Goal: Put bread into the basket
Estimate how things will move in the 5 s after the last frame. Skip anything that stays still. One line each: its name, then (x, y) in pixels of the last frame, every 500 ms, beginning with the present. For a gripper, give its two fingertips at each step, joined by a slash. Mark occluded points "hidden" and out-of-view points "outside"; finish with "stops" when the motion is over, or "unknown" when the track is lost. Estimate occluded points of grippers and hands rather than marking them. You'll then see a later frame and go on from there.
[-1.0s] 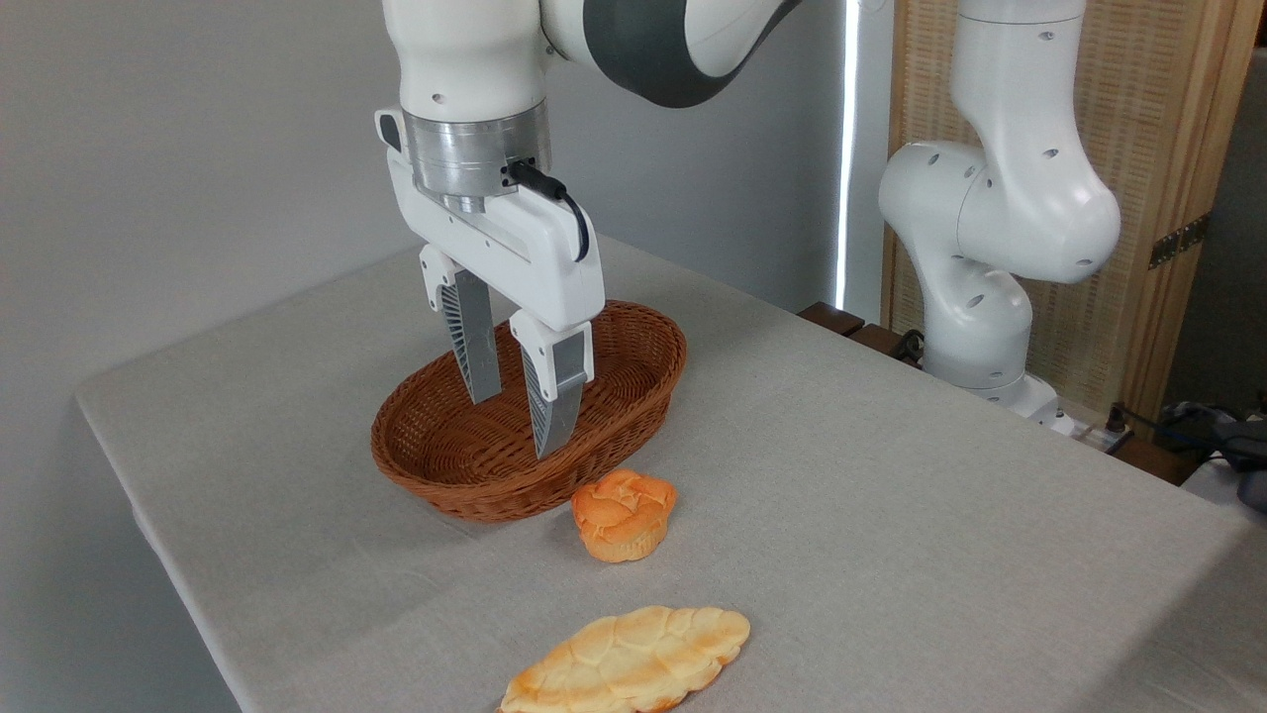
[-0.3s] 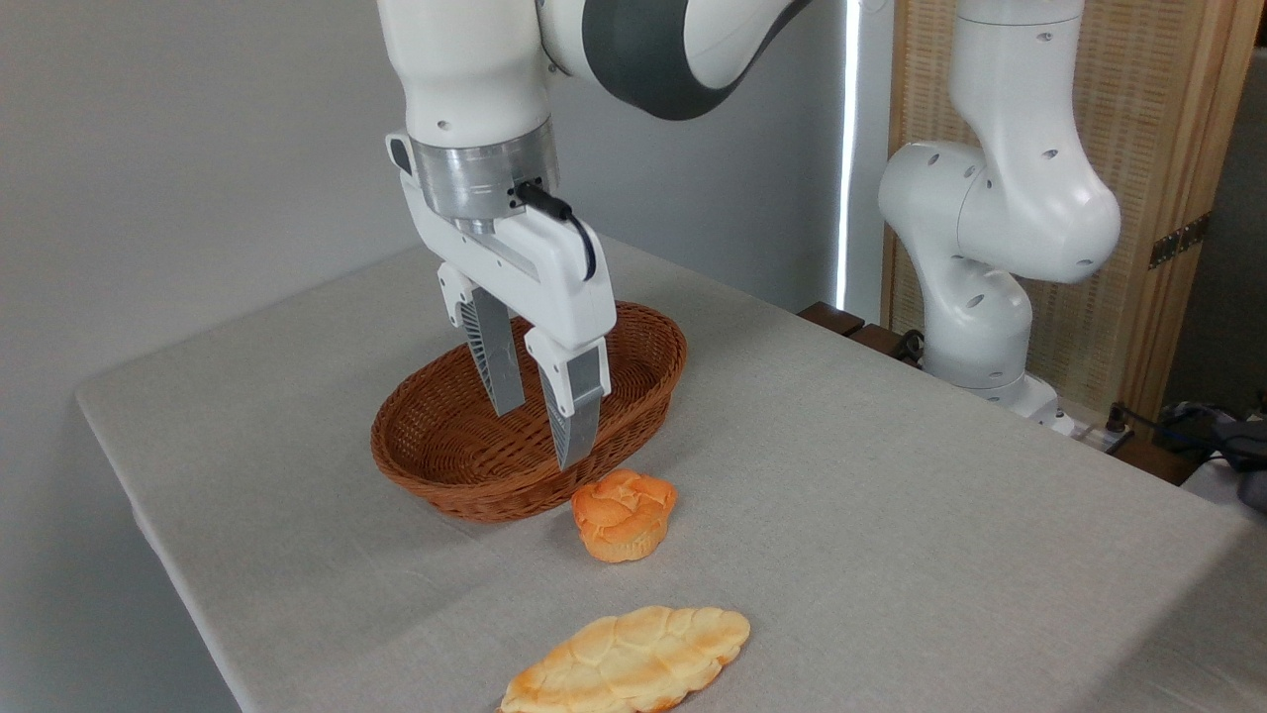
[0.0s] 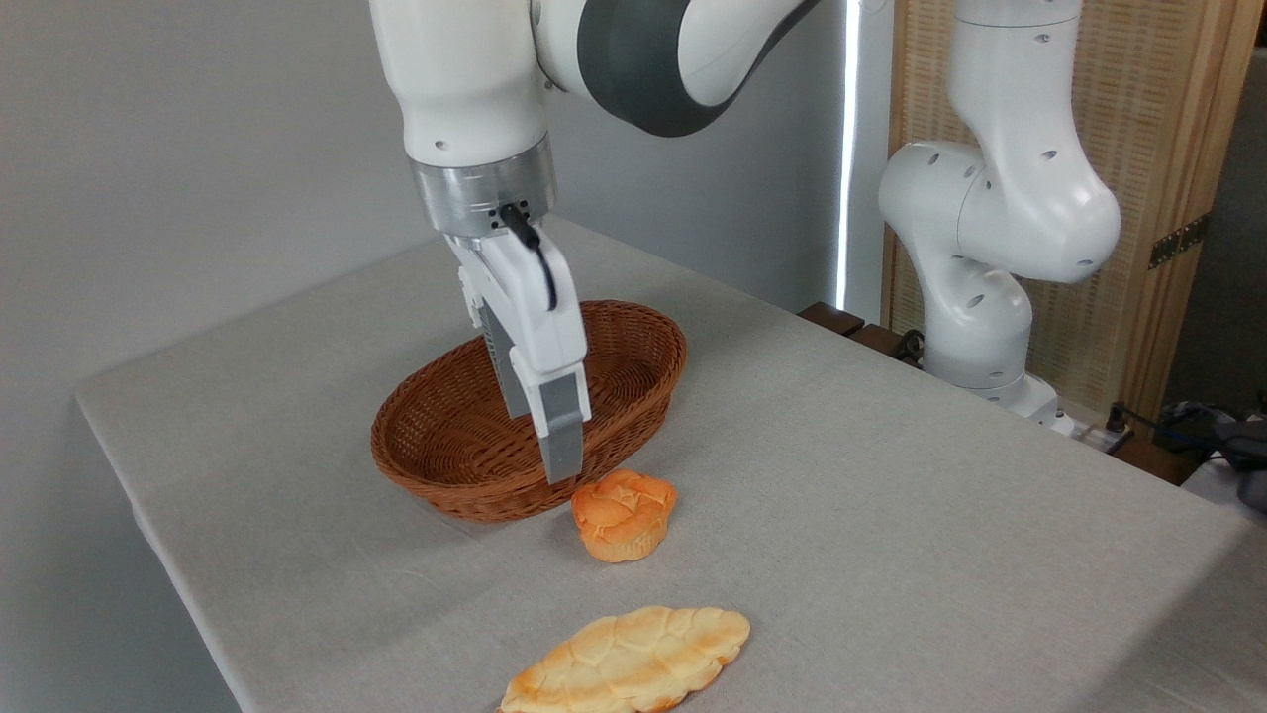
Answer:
round orange bread bun: (624, 515) (624, 515) (624, 515) (624, 515) (623, 515) (622, 516) (619, 518) (616, 520) (616, 523) (588, 488) (541, 429)
robot gripper: (564, 481)/(523, 414) (568, 513)/(586, 434) (610, 497)/(651, 424) (604, 524)/(655, 463) (606, 539)/(662, 483) (606, 560)/(664, 502) (611, 565)/(662, 513) (616, 561)/(658, 514) (621, 564)/(661, 513) (594, 529)/(635, 477) (546, 468)/(587, 418)

